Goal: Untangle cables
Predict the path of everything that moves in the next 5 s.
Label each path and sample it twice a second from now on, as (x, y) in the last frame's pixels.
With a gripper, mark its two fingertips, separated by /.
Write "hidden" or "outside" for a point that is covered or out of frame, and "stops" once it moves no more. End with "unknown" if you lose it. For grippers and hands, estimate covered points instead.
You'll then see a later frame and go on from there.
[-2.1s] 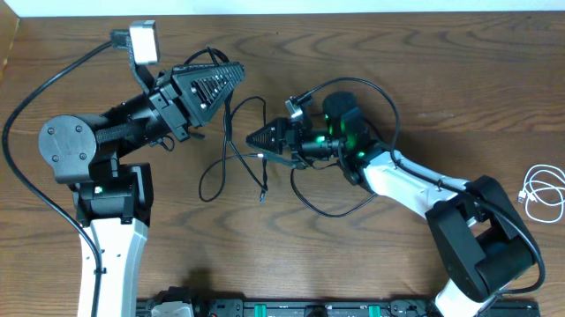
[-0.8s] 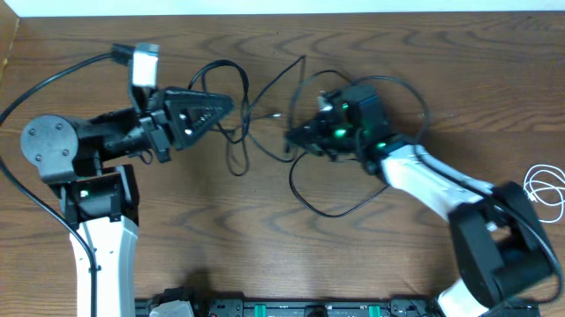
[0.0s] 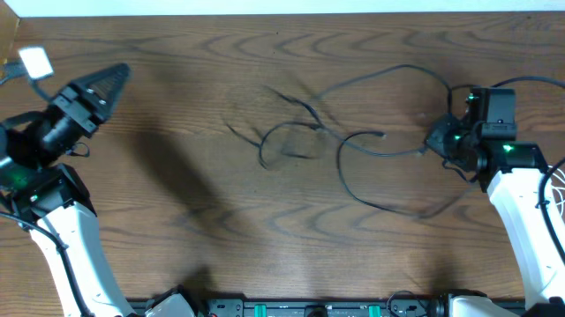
long black cable: (296, 123) (318, 157) (316, 158) (314, 139) (313, 126) (316, 140) (319, 154) (319, 156) (310, 142) (300, 125) (290, 130)
short black cable: (402, 172) (411, 167) (428, 166) (399, 169) (375, 173) (373, 179) (371, 185) (371, 185) (367, 179) (362, 172) (353, 173)
robot's left gripper: (125, 66)/(125, 66) (185, 70)/(185, 70) (213, 78)/(215, 81) (215, 82)/(216, 84) (216, 82)/(219, 91) (249, 94)/(253, 114) (291, 102)/(302, 124) (319, 119)/(324, 130) (316, 120)/(317, 121) (288, 106)/(289, 107) (285, 103)/(286, 104)
robot's right gripper: (430, 133)/(436, 138) (372, 130)/(401, 137) (311, 142)/(339, 140) (302, 133)/(302, 133) (313, 122)/(313, 122) (322, 127)/(322, 127) (331, 137)/(331, 137) (331, 138)/(331, 138) (332, 136)/(333, 133) (358, 131)/(396, 135) (345, 137)/(380, 146)

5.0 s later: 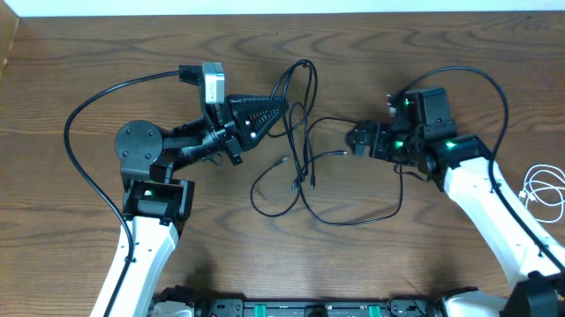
long black cable: (290, 130) (282, 122) (277, 116) (274, 112) (282, 115) (280, 117) (273, 120) (281, 138) (295, 154) stops
short black cable: (353, 173) (349, 173) (348, 172) (344, 170) (338, 168) (334, 166) (332, 166) (335, 171) (345, 174) (356, 170) (368, 165)
robot's left gripper: (285, 103)/(286, 104) (278, 89)/(279, 90) (270, 77)/(271, 78) (268, 75)/(269, 75) (269, 75)/(269, 75) (269, 75)/(269, 75) (258, 77)/(259, 78) (282, 119)/(283, 121) (283, 143)/(283, 145) (283, 144)/(283, 146) (270, 137)/(270, 139)
robot's right gripper: (345, 137)/(380, 146) (324, 162)/(346, 176) (317, 180)/(349, 176) (286, 168)/(318, 149) (320, 136)/(330, 134) (349, 146)/(393, 160) (329, 168)/(373, 168) (336, 137)/(372, 154) (310, 111)/(326, 144) (307, 130)/(307, 130) (383, 108)/(383, 108)

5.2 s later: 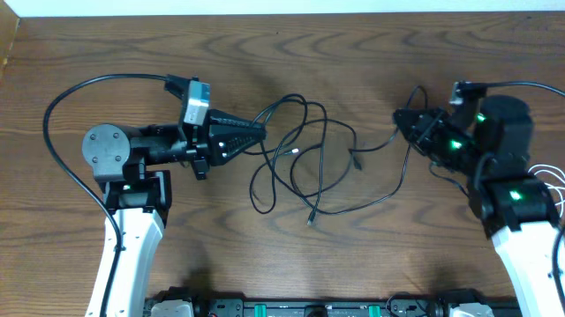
long black cable: (293, 154) (266, 145) (239, 136) (212, 128) (206, 149) (193, 132) (244, 137) stops
short black cable: (373, 163) (378, 161) (383, 160) (388, 158) (390, 171) (393, 188) (383, 193) (378, 199) (374, 202) stops
robot's left gripper: (263, 132)/(263, 134) (220, 104)/(220, 105) (176, 85)/(176, 85) (129, 94)/(130, 93) (127, 147)/(127, 146) (150, 88)/(151, 88) (220, 88)/(221, 88) stops
robot's right gripper: (396, 115)/(396, 115) (419, 127)/(419, 127) (431, 139)/(431, 139) (432, 142)/(432, 142) (431, 164)/(431, 164) (424, 165)/(426, 166) (347, 181)/(373, 187) (347, 202)/(386, 211) (386, 205)/(428, 229) (371, 189)/(397, 223) (373, 202)/(399, 237)

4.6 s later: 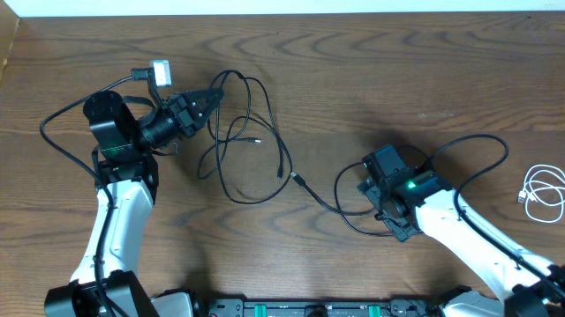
short black cable: (371, 199) (372, 201) (373, 202) (375, 201) (375, 201) (374, 204) (372, 202) (367, 170) (407, 120) (472, 94) (535, 97)
robot's right gripper: (372, 191)/(398, 226) (370, 196)/(396, 230) (374, 195)/(401, 231) (373, 206)/(393, 244) (368, 209)/(391, 245) (368, 225)/(392, 262) (372, 222)/(383, 242) (386, 198)/(386, 198) (495, 104)/(495, 104) outside outside

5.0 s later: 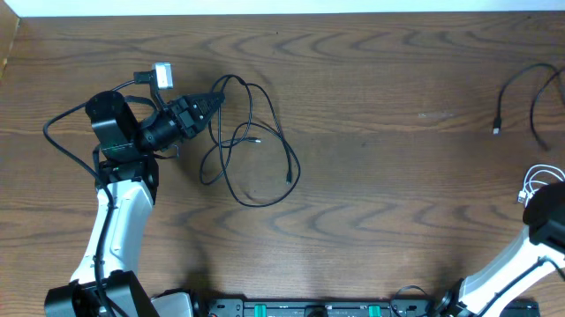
long black cable: (247, 143) (247, 143) (291, 153) (298, 169) (287, 174) (286, 174) (286, 174) (293, 174) (329, 144) (393, 94) (396, 80)
robot's left gripper: (221, 95)/(222, 95) (220, 94)/(221, 94) (290, 111)/(293, 112) (261, 133)/(298, 137) (189, 142)/(235, 138) (160, 171)/(203, 152) (155, 194)/(198, 174) (154, 198)/(197, 178) stops
robot's right gripper: outside outside (504, 48)/(519, 56) (407, 72)/(447, 84) (319, 116)/(357, 116) (265, 160)/(300, 144) (268, 163)/(302, 143) (296, 155)/(297, 154) (345, 116)/(345, 116) (433, 64)/(433, 64) (428, 43)/(428, 43)

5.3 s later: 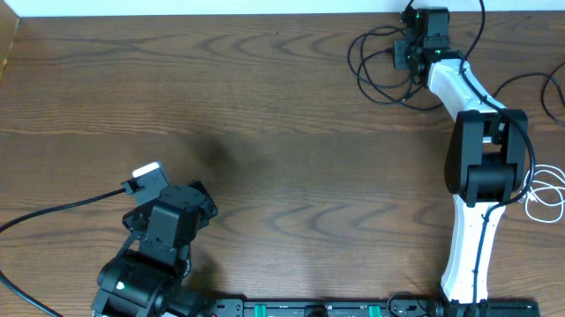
long black cable: (397, 72) (418, 74) (418, 74) (418, 76) (414, 85) stops
robot's right gripper: (410, 46)/(414, 45) (425, 66)/(464, 65) (419, 54)/(456, 58) (425, 87)/(425, 87) (403, 95)/(441, 99) outside (563, 53)/outside outside (547, 287)/outside (503, 258)/outside (458, 183)/(517, 188)

